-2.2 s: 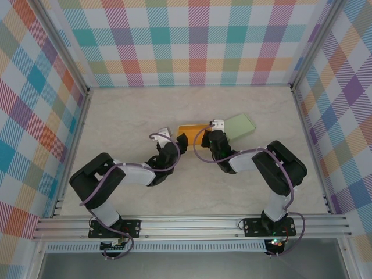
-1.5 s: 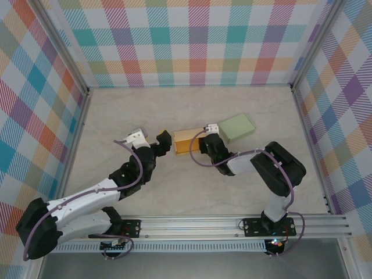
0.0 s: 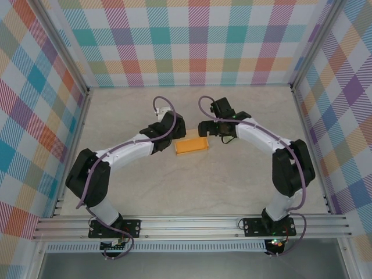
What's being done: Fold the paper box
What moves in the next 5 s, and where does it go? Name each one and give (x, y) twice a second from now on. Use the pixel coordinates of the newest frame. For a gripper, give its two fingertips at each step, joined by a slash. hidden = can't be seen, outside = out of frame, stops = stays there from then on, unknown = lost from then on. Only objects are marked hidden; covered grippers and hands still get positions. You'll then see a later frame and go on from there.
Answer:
robot's left gripper: (157, 128)/(178, 125) (158, 140)/(177, 138) (160, 145)/(176, 142) (162, 142)/(178, 139) (165, 141)/(177, 138) (169, 142)/(174, 140) (166, 140)/(170, 138) (167, 137)/(168, 137) (167, 137)/(168, 136) (162, 131)/(167, 127) (165, 139)/(179, 153)
robot's right gripper: (203, 131)/(223, 129) (204, 138)/(218, 138) (204, 144)/(216, 144) (201, 140)/(216, 140) (200, 139)/(216, 144) (197, 142)/(210, 147) (195, 139)/(206, 145) (194, 137)/(203, 144) (192, 138)/(197, 142) (193, 137)/(197, 141) (198, 137)/(201, 142)

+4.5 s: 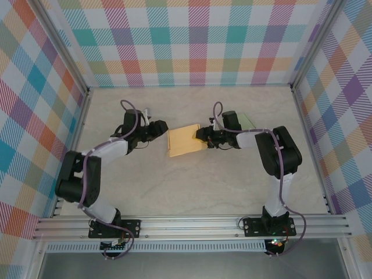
orange paper box: (185, 140) (190, 144) (193, 150) (194, 155) (194, 156) (195, 158) (196, 161) (199, 162) (201, 163) stops
robot's left gripper: (162, 130)/(167, 127) (165, 139)/(179, 153) (171, 151)/(181, 172) (174, 155)/(179, 171) (176, 159)/(179, 168) (177, 161)/(179, 168) (176, 163)/(178, 170) (180, 165)/(182, 170) (181, 163)/(184, 174) (182, 156)/(186, 170) (183, 153)/(188, 173)
robot's right gripper: (193, 137)/(197, 141) (198, 137)/(201, 142) (203, 148)/(206, 154) (204, 153)/(207, 159) (204, 153)/(207, 160) (204, 153)/(209, 163) (208, 149)/(214, 162) (220, 145)/(230, 155) (225, 155)/(236, 158) (224, 153)/(236, 155) (221, 165)/(233, 166)

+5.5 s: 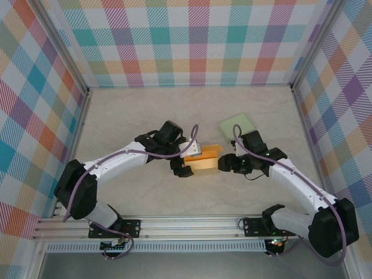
robot's left gripper: (190, 150)/(193, 171) (192, 155)/(195, 176) (192, 157)/(193, 173) (191, 159)/(192, 170) (190, 159)/(192, 170) (190, 159)/(192, 170) (190, 159)/(192, 170) (191, 160)/(192, 170) (191, 160)/(192, 169) (190, 156)/(193, 171) (183, 147)/(189, 166)
robot's right gripper: (219, 166)/(229, 168) (217, 167)/(225, 168) (216, 162)/(222, 163) (222, 159)/(231, 160) (223, 156)/(232, 155) (218, 155)/(226, 153) (219, 154)/(222, 153) (218, 153)/(219, 153) (218, 155)/(218, 155) stops

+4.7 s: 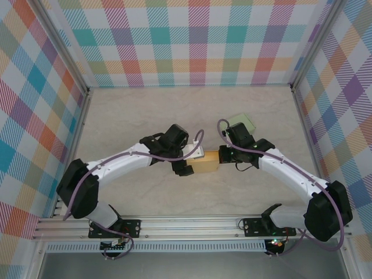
robot's left gripper: (189, 152)/(192, 169) (177, 143)/(185, 157) (168, 153)/(177, 162) (174, 155)/(183, 163) (175, 157)/(182, 162) (178, 158)/(180, 160) (180, 159)/(180, 159) (181, 160)/(181, 160) (182, 161)/(182, 161) (184, 160)/(184, 160) (185, 160)/(185, 160)

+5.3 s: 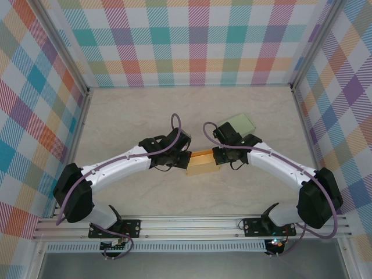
robot's left gripper: (186, 160)/(186, 160) (186, 160)/(186, 160) (186, 160)/(186, 160) (187, 159)/(187, 159) (188, 159)/(188, 159) (187, 157)/(188, 157) (186, 160)/(186, 160) (185, 163)/(188, 163) (174, 146)/(188, 153) (182, 150)/(191, 172) (189, 152)/(194, 169)

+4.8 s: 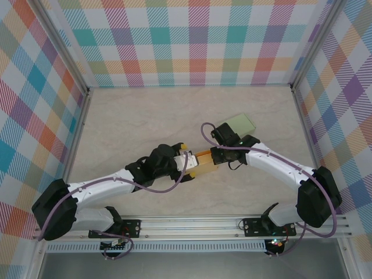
robot's left gripper: (187, 150)/(194, 171) (191, 158)/(193, 170) (191, 158)/(193, 165) (192, 157)/(194, 164) (192, 155)/(194, 162) (192, 154)/(195, 161) (186, 143)/(201, 160) (176, 148)/(196, 149) (182, 158)/(189, 158) (174, 158)/(186, 158) (188, 144)/(201, 160)
robot's right gripper: (216, 156)/(217, 155) (215, 156)/(217, 155) (213, 158)/(220, 156) (215, 151)/(229, 149) (213, 148)/(225, 147) (214, 150)/(220, 150) stops

